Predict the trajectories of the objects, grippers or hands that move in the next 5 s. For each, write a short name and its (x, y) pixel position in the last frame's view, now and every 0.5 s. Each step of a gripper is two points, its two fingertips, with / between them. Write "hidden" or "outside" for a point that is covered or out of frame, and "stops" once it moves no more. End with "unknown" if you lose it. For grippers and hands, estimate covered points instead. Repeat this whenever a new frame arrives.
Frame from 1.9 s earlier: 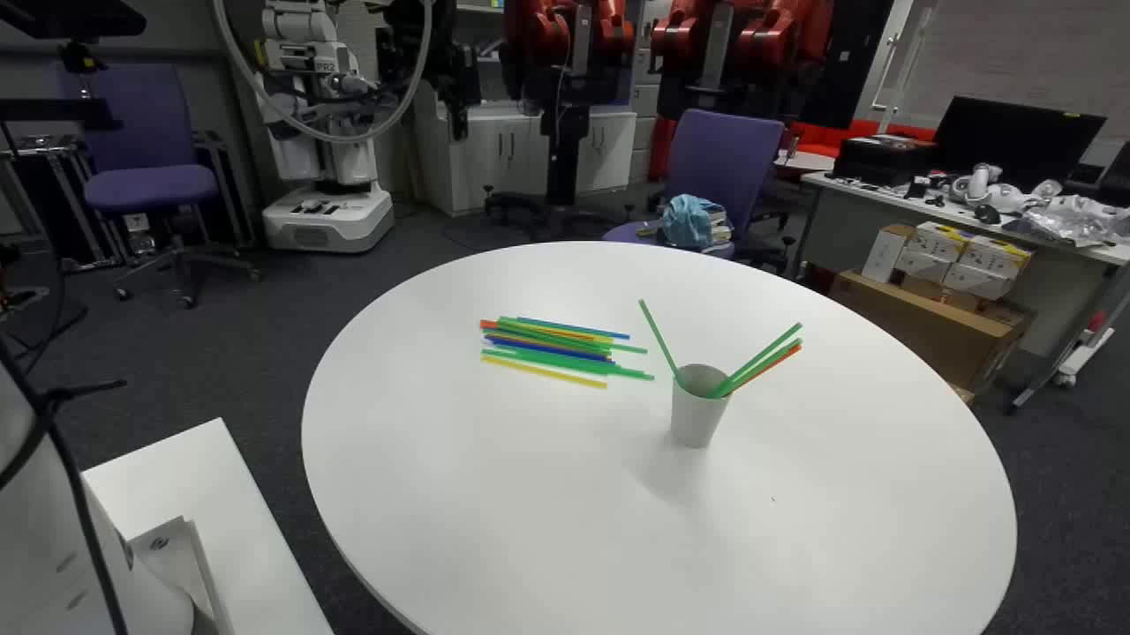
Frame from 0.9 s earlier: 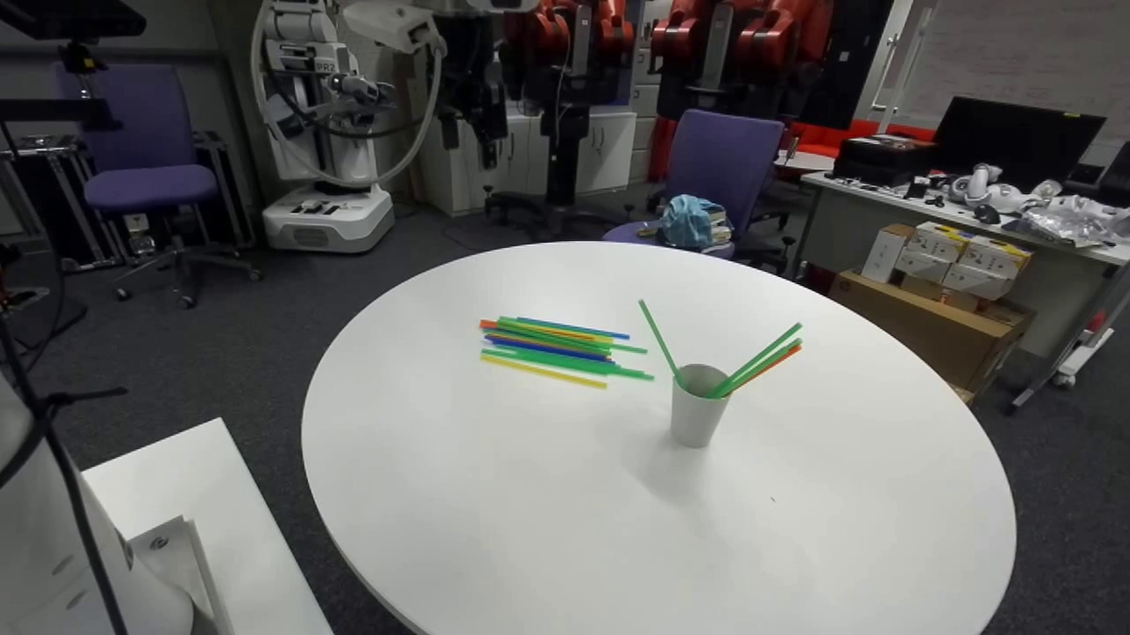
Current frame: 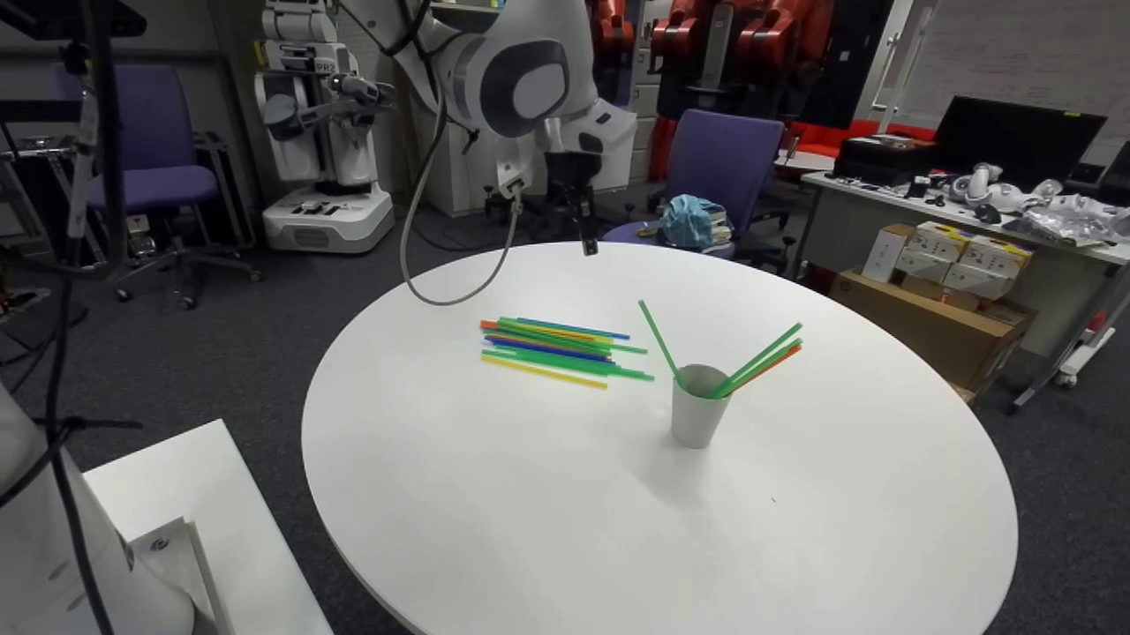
gripper: (594, 253)/(584, 221) (594, 249)/(583, 217) (592, 250)/(582, 219) (578, 286)/(582, 258) (545, 323)/(565, 302) (536, 352)/(559, 335) (535, 357)/(558, 340) (539, 386)/(564, 370) (553, 401)/(577, 385) (561, 400)/(584, 384) (563, 396)/(587, 380)

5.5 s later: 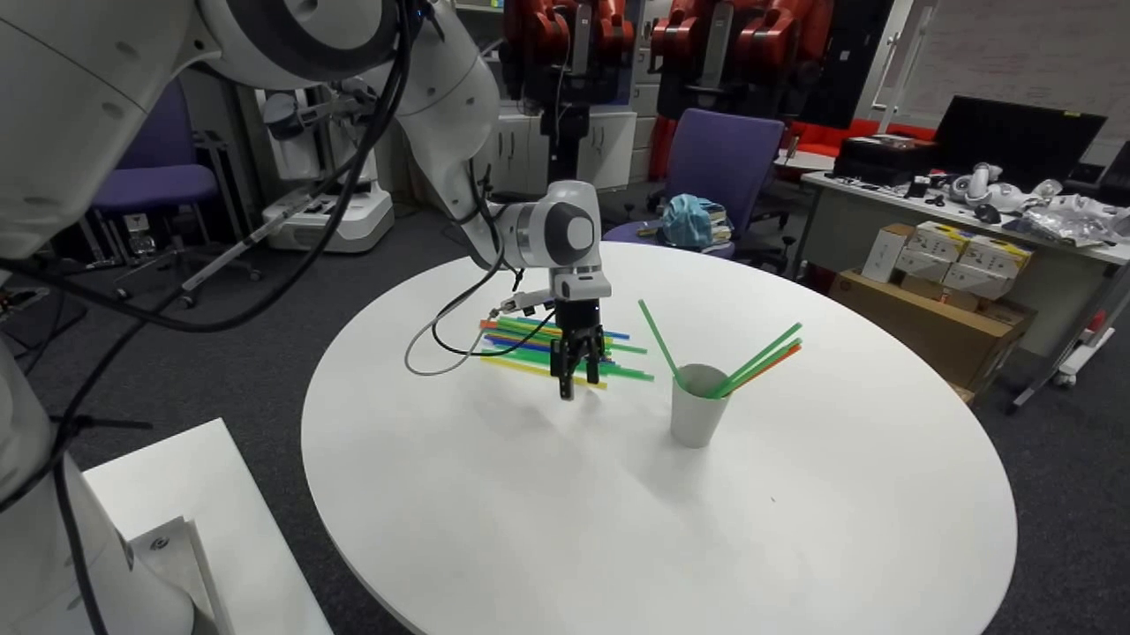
yellow straw: (544, 372) (544, 372) (546, 370) (546, 368) (548, 367) (549, 366) (549, 365) (549, 365) (549, 365) (549, 368) (570, 353)
gripper: (570, 399)/(593, 383) (574, 402)/(597, 385) (573, 395)/(595, 378) (577, 394)/(600, 377) (582, 396)/(606, 379) (589, 387)/(611, 366) (590, 384)/(612, 363) (588, 387)/(609, 366) (587, 390)/(607, 369) (595, 387)/(604, 377) (602, 380)/(602, 379)

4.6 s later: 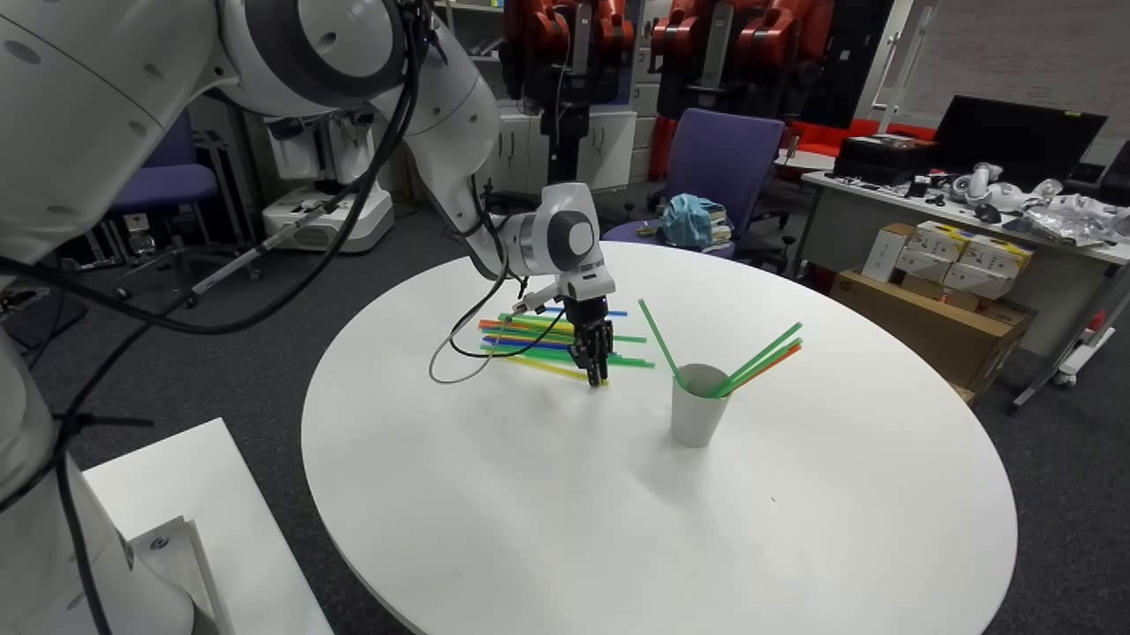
yellow straw: (549, 369) (575, 349) (601, 329) (628, 307) (680, 252) (751, 253) (767, 288) (756, 303) (742, 315) (736, 325) (727, 337)
green straw: (542, 356) (535, 367) (528, 378) (520, 389) (505, 404) (493, 414) (485, 421) stops
gripper: (597, 386)/(604, 378) (604, 378)/(604, 378) (627, 364)/(628, 364) (682, 307)/(682, 307) (733, 213)/(734, 213) (795, 186)/(795, 186) (813, 197)/(813, 197) (774, 229)/(775, 229) (769, 235)/(769, 235) (763, 253)/(763, 253) (756, 262)/(756, 262)

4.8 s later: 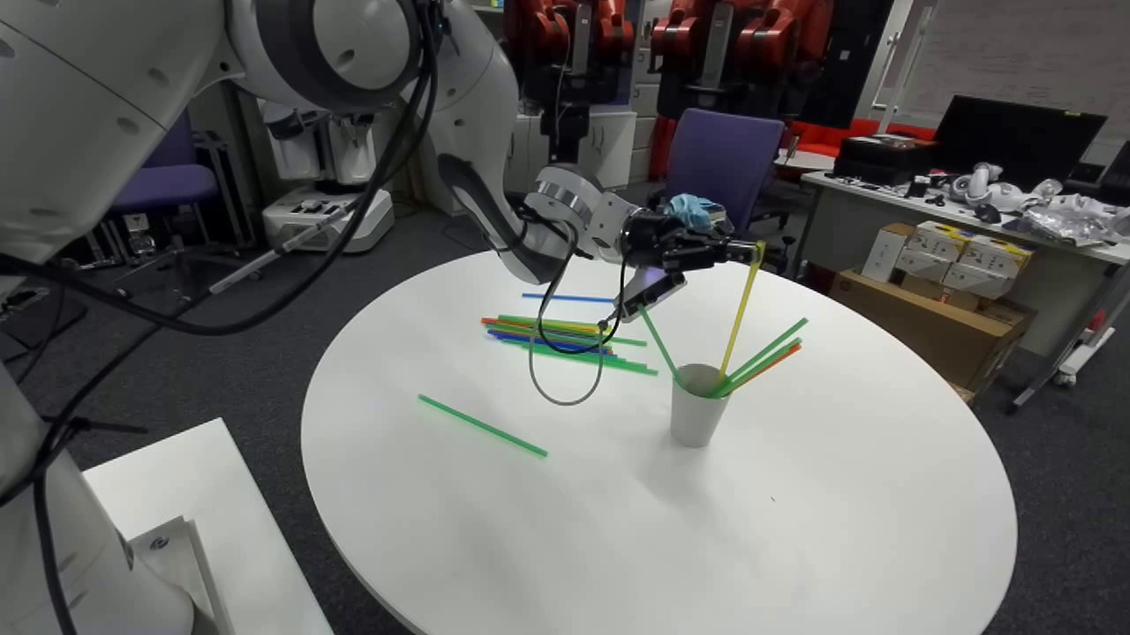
yellow straw: (736, 330) (713, 348) (734, 372) stops
gripper: (760, 255)/(761, 255) (746, 285)/(747, 285) (721, 321)/(738, 309) (672, 308)/(704, 286) (644, 287)/(675, 266) (577, 315)/(600, 293) (509, 350)/(528, 327) (486, 351)/(506, 328) stops

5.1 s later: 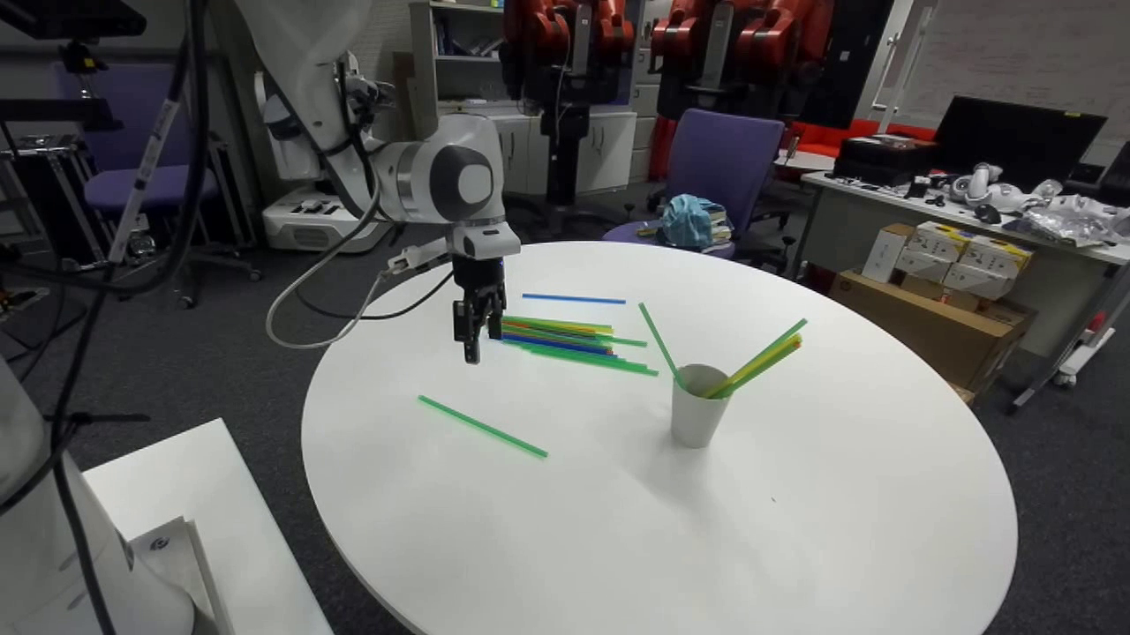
green straw: (482, 425) (482, 425) (482, 425) (482, 425) (482, 425) (482, 424) (484, 422) (519, 421) (604, 381) (645, 347) (687, 312)
gripper: (476, 362)/(496, 338) (468, 394)/(494, 367) (470, 415)/(500, 387) (470, 428)/(499, 398) (477, 436)/(504, 405) (487, 437)/(502, 419) (498, 426)/(498, 425) (530, 428)/(531, 428) (618, 381)/(619, 380) (698, 327)/(699, 327) (729, 294)/(729, 294)

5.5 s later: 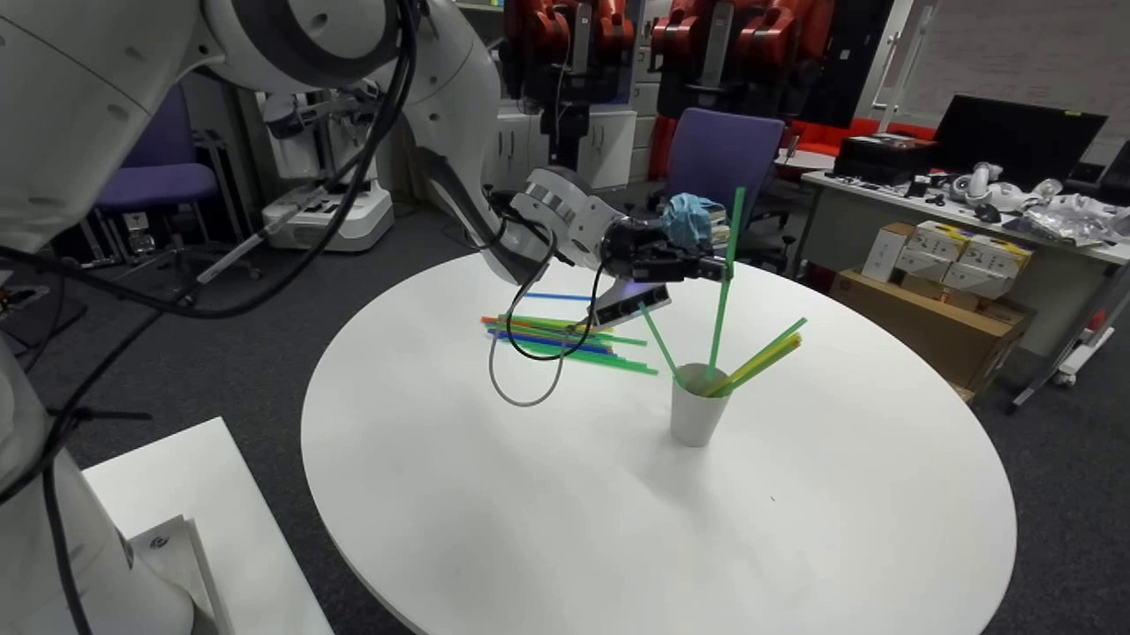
green straw: (726, 280) (725, 305) (724, 330) (713, 352) (703, 374) (698, 377) stops
gripper: (730, 275)/(731, 275) (729, 304)/(730, 303) (730, 310)/(730, 309) (706, 336)/(716, 330) (691, 324)/(726, 301) (672, 279)/(715, 249) (635, 263)/(667, 232) (601, 283)/(624, 248) (582, 318)/(605, 282) (507, 354)/(536, 326) (499, 330)/(536, 319)

